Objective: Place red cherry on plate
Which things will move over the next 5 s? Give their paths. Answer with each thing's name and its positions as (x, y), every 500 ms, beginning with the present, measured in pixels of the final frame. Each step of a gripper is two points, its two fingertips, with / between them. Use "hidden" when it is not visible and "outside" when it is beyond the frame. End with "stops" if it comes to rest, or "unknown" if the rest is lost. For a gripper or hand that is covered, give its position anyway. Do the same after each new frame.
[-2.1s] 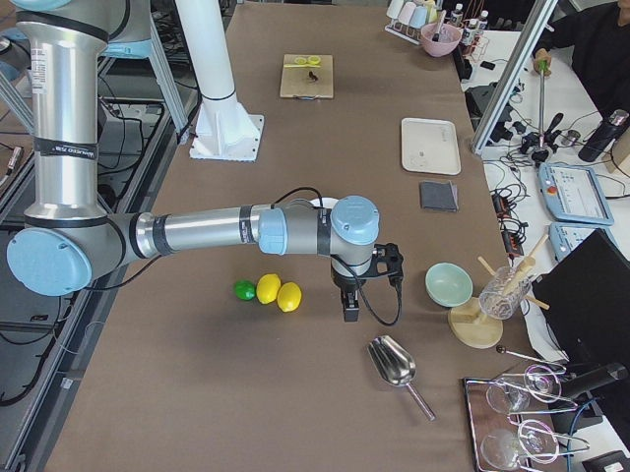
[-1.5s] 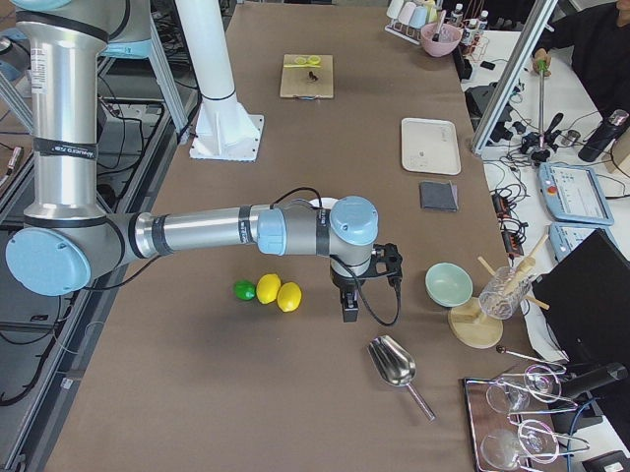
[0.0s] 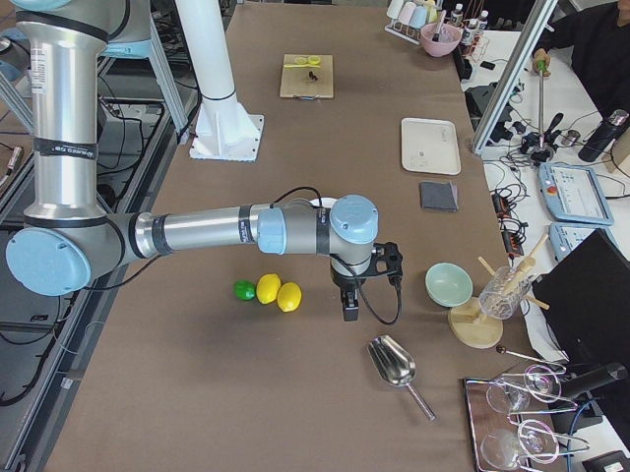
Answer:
round white plate: (326, 222) (326, 222) (326, 222) (326, 222) (326, 222) (326, 222) (326, 222) (327, 219) (335, 188) (343, 157) (345, 142)
robot's right gripper: (344, 280)/(348, 314) (348, 276)/(354, 309) (354, 259)/(367, 289) (354, 232)/(368, 257) (343, 227)/(352, 251) (333, 233)/(342, 255) (333, 242)/(338, 255) (335, 244)/(336, 247) (341, 231)/(341, 232) (355, 186)/(355, 187) (350, 153)/(350, 154)

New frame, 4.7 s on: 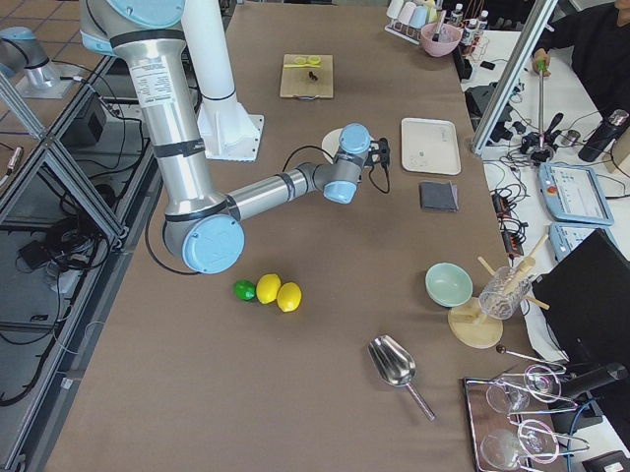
round white plate: (346, 145) (344, 140) (342, 136) stops
robot's left gripper: outside outside outside outside outside outside outside/(368, 2) (349, 17)/(341, 23) (334, 41)/(322, 46) (320, 62)/(306, 66) (317, 68)/(304, 72)
robot's right gripper: (355, 170)/(355, 171) (345, 144)/(345, 145) (340, 142)/(340, 143) (340, 147)/(340, 148) (340, 143)/(340, 154) (357, 127)/(357, 149) (383, 135)/(383, 159) (390, 169)/(393, 195) (389, 192)/(391, 219) (390, 203)/(390, 231) (388, 209)/(388, 237)

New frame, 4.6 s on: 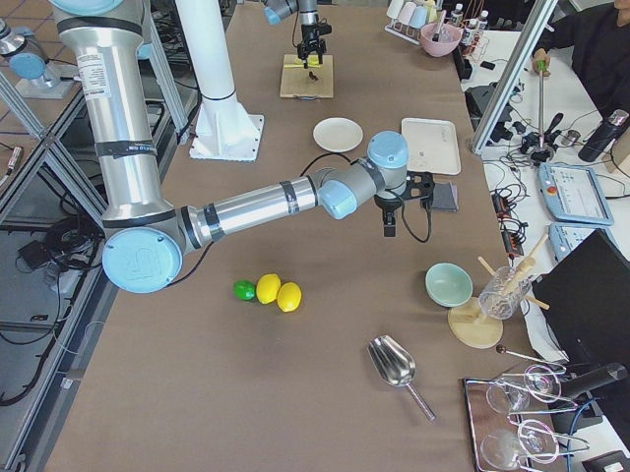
dark red cherry: (311, 74) (311, 74) (311, 74) (311, 74) (312, 73) (321, 71) (329, 68) (339, 76) (345, 97) (339, 112) (333, 127)
dark red cherry: (315, 78) (315, 78) (315, 78) (315, 78) (316, 77) (325, 76) (335, 74) (345, 83) (354, 104) (358, 109) (362, 114)
robot's left gripper: (319, 64)/(305, 68) (318, 69)/(304, 73) (317, 72)/(305, 75) (315, 73)/(306, 76) (314, 74)/(308, 76) (309, 73)/(308, 73) (318, 63)/(317, 63) (342, 74)/(341, 74) (342, 105)/(341, 105) (328, 123)/(327, 123) (327, 123)/(326, 124)

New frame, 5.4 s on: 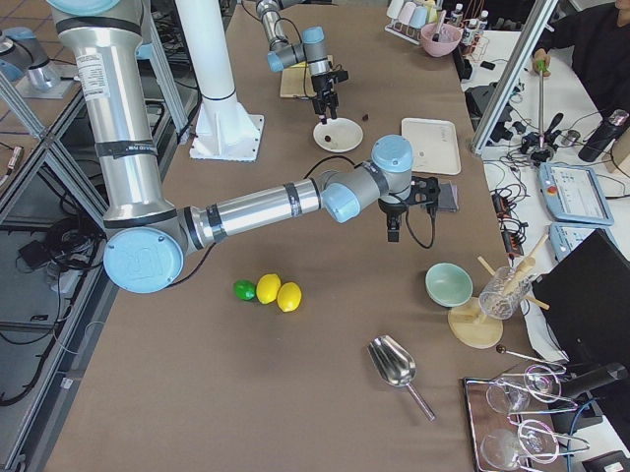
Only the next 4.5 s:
robot's left gripper: (333, 119)/(324, 124) (336, 115)/(325, 121) (353, 97)/(343, 104) (380, 49)/(372, 57) (387, 14)/(381, 23) outside outside outside stops
robot's right gripper: (395, 209)/(394, 238) (395, 209)/(395, 238) (392, 218)/(393, 246) (380, 245)/(386, 275) (365, 274)/(372, 305) (360, 288)/(366, 321) (353, 287)/(358, 321) stops

